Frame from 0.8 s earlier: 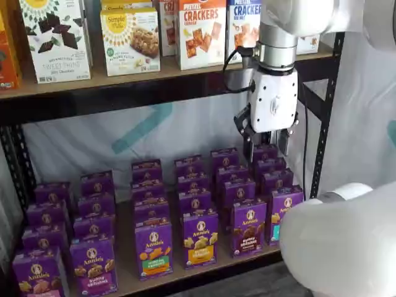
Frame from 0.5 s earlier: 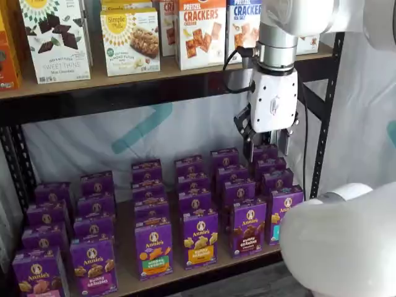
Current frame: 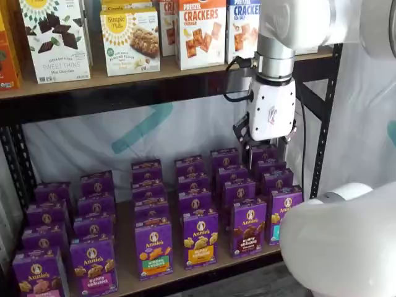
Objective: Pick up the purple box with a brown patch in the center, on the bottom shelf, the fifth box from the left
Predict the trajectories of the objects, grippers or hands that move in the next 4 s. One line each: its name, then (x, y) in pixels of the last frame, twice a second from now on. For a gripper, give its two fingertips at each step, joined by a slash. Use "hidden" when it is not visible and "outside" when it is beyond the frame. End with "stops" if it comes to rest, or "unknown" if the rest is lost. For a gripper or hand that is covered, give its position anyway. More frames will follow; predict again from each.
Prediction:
robot gripper: (248, 170)/(283, 163) (245, 181)/(278, 174) (241, 195)/(274, 189) (237, 209)/(270, 203) (235, 219)/(268, 213) (236, 222)/(267, 215) stops

